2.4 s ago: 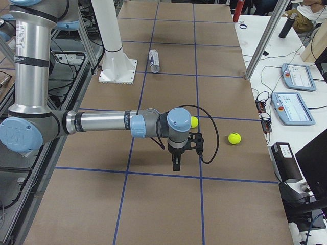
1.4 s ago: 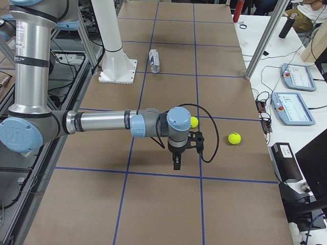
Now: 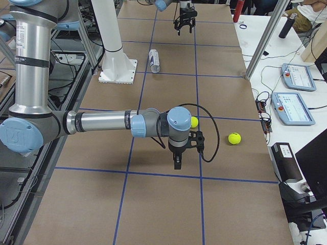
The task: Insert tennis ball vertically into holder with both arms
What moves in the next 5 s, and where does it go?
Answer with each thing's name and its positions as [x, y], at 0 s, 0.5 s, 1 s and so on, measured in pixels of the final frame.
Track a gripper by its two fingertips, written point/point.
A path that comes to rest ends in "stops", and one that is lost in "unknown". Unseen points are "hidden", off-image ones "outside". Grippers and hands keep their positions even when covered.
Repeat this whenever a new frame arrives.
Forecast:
robot's left gripper: [189, 33]/[179, 35] [176, 47]/[165, 49] [169, 53]/[158, 56] [166, 58]/[155, 60] [164, 63]/[153, 64] [162, 64]/[151, 66] [160, 66]/[149, 68] [160, 70]/[149, 71] stops

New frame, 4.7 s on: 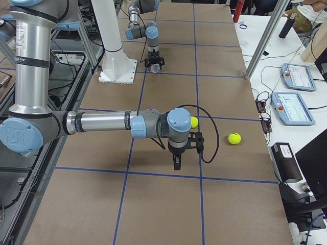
clear tennis ball can: [154, 61] [154, 61] [163, 52] [174, 43] [184, 33] [188, 40] [191, 46] [194, 52] [193, 53] stops
robot's left gripper: [160, 70]/[149, 71] [159, 70]/[149, 71] [161, 63]/[152, 65] [176, 41]/[166, 44] [194, 26]/[185, 31] [203, 30]/[196, 33] [203, 37]/[196, 40] [202, 40]/[195, 42] [200, 41]/[194, 43] stops
robot's right gripper: [176, 149]/[177, 167] [176, 149]/[177, 167] [176, 149]/[177, 166] [176, 148]/[177, 166] [177, 147]/[178, 165] [180, 145]/[181, 162] stops

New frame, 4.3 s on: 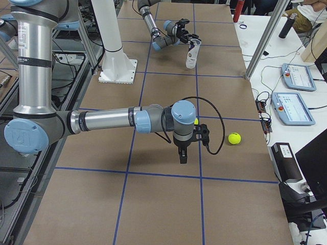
robot's left gripper: [200, 41]/[193, 44] [199, 41]/[192, 44] [197, 41]/[191, 43] [197, 40]/[189, 42] [197, 37]/[189, 39] [197, 33]/[188, 35] [190, 26]/[182, 29] [185, 27]/[177, 28] [185, 31]/[177, 32] stops
robot's right gripper: [181, 143]/[183, 160] [181, 143]/[183, 161] [181, 143]/[183, 161] [181, 143]/[183, 160] [181, 143]/[183, 160] [182, 142]/[183, 159] [184, 137]/[186, 154] [185, 130]/[186, 146] [186, 119]/[187, 133] [192, 109]/[193, 121] [193, 114]/[195, 126]

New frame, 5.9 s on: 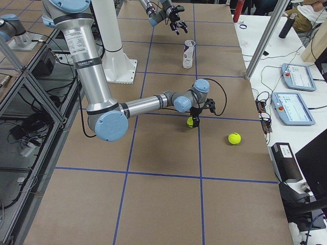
yellow tennis ball: [193, 122] [197, 113] [201, 104] [204, 96] [204, 91] [204, 85] [204, 82] [204, 81] [204, 81] [204, 81] [203, 73]
robot's left gripper: [186, 33]/[178, 35] [186, 33]/[178, 35] [187, 35]/[179, 37] [188, 44]/[180, 46] [186, 49]/[178, 51] [186, 52]/[178, 55] [187, 54]/[179, 57] [188, 55]/[181, 58] [190, 55]/[182, 59] stops
robot's right gripper: [192, 116]/[194, 127] [194, 115]/[196, 123] [201, 103]/[203, 111] [204, 91]/[206, 100] [205, 86]/[206, 95] [205, 81]/[205, 90] [204, 78]/[205, 87] [204, 78]/[205, 86] [204, 78]/[205, 87] [204, 78]/[205, 86] [205, 73]/[205, 81]

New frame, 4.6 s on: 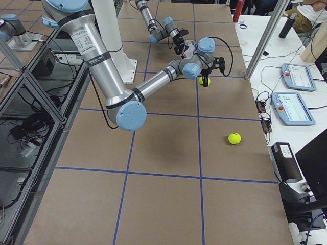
yellow tennis ball: [204, 81] [202, 71] [200, 61] [197, 51] [194, 42] [193, 38] [192, 38] [192, 37] [192, 37] [191, 38] [191, 41]
robot's right gripper: [204, 78]/[205, 86] [205, 71]/[205, 80] [200, 57]/[200, 66] [196, 45]/[195, 54] [193, 36]/[192, 45] [194, 34]/[193, 42] [195, 32]/[195, 40] [193, 34]/[193, 42] stops

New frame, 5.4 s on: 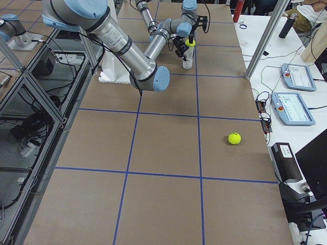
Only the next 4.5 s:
yellow tennis ball: [190, 43] [190, 43] [190, 43] [190, 47] [189, 54] stops
robot's right gripper: [192, 33]/[192, 43] [193, 31]/[192, 42] [193, 36]/[192, 38] [192, 41]/[192, 41] [194, 39]/[194, 39] [209, 39]/[209, 45] [228, 69]/[231, 82] [235, 106]/[241, 120] [232, 121]/[239, 133] [230, 127]/[237, 138]

